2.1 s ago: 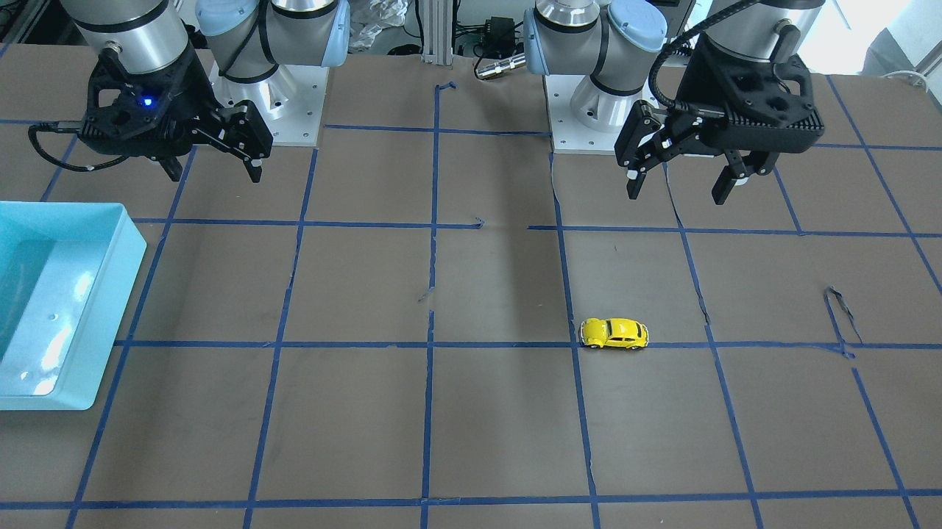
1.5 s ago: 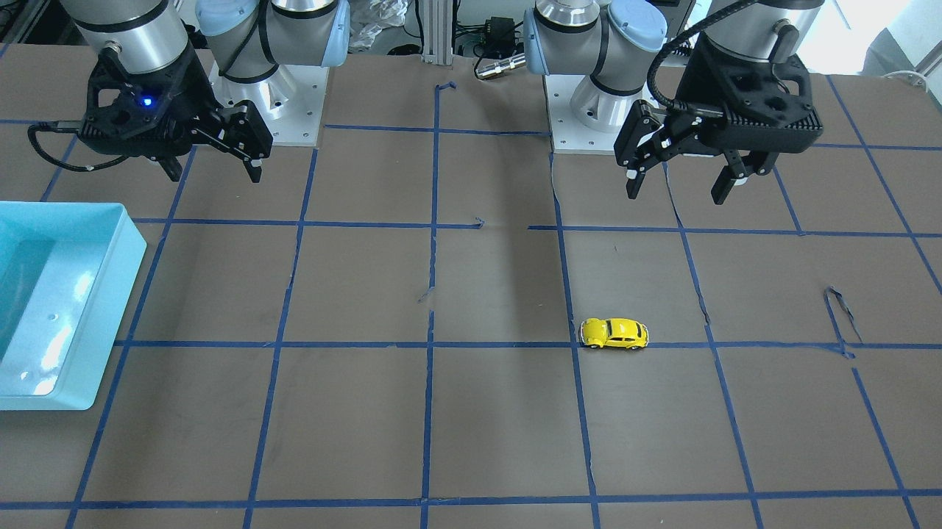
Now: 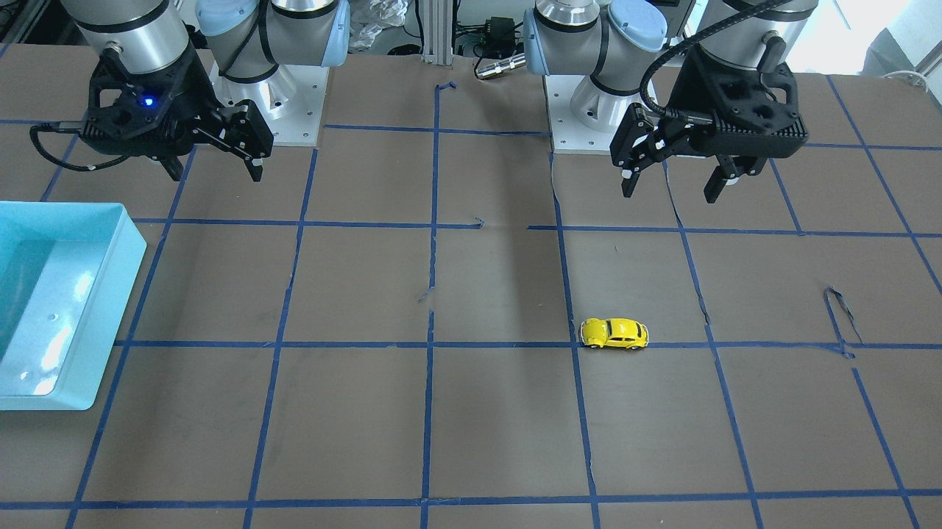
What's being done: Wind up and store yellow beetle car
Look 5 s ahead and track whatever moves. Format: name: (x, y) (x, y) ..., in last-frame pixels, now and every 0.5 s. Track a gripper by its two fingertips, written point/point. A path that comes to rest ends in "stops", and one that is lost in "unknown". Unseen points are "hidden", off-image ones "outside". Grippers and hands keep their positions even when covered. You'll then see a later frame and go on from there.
robot's left gripper: (704, 198)/(628, 193) (706, 199)/(630, 194) (705, 199)/(629, 194) (702, 199)/(627, 194) (689, 214)/(618, 198) (672, 265)/(621, 227) (649, 318)/(622, 269) (645, 346)/(630, 297) (633, 353)/(621, 306) (626, 353)/(616, 311) (623, 350)/(613, 310)

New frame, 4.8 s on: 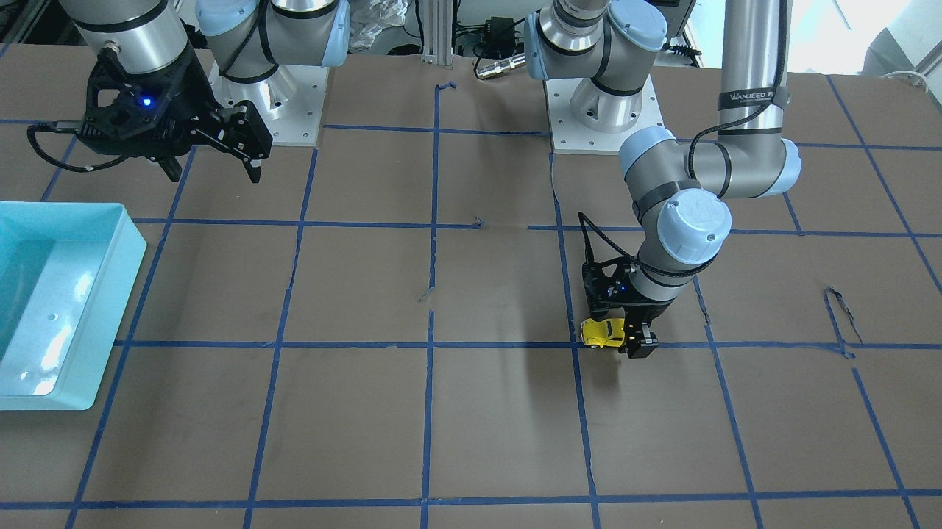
yellow beetle toy car: (614, 334) (614, 334) (619, 334) (626, 335) (641, 335) (671, 335) (686, 334) (700, 334) (557, 335) (406, 336) (255, 338)
robot's left gripper: (623, 350)/(614, 309) (622, 347)/(615, 315) (623, 346)/(617, 319) (625, 345)/(620, 323) (648, 345)/(642, 323) (683, 343)/(676, 322) (702, 341)/(694, 320) (710, 342)/(702, 321) (722, 353)/(705, 313) (725, 356)/(705, 311) (698, 353)/(667, 305)

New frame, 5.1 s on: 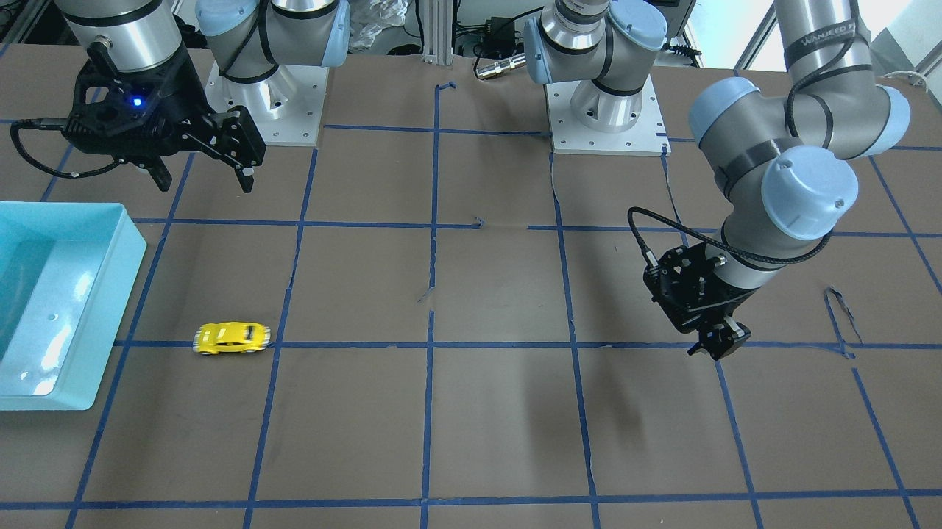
yellow beetle toy car: (233, 338) (208, 339) (183, 341) (158, 342) (156, 342) (156, 342) (156, 343) (158, 344) (159, 345) (161, 342) (127, 322)
robot's left gripper: (692, 349)/(658, 301) (652, 290)/(596, 253) (669, 223)/(596, 207) (707, 194)/(630, 190) stops
robot's right gripper: (247, 186)/(172, 185) (228, 194)/(150, 189) (209, 240)/(131, 235) (203, 261)/(134, 291) (192, 275)/(145, 321) (165, 299)/(127, 348) (168, 312)/(133, 361) (169, 315)/(135, 363) (169, 324)/(143, 360) (166, 328)/(149, 352) (142, 313)/(121, 339)

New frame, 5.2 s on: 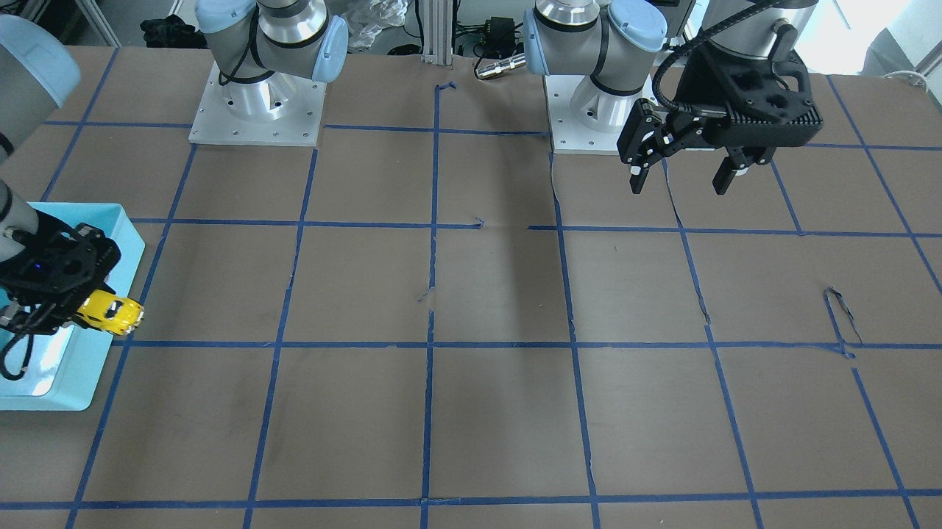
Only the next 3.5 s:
yellow beetle toy car: (106, 310) (63, 302) (21, 294) (37, 303) (39, 310) (40, 316) stops
robot's right gripper: (111, 297)/(88, 324) (21, 269)/(1, 297) (25, 282)/(9, 308) (39, 289)/(24, 314) (12, 272)/outside outside (53, 241)/outside (181, 204)/(112, 186)

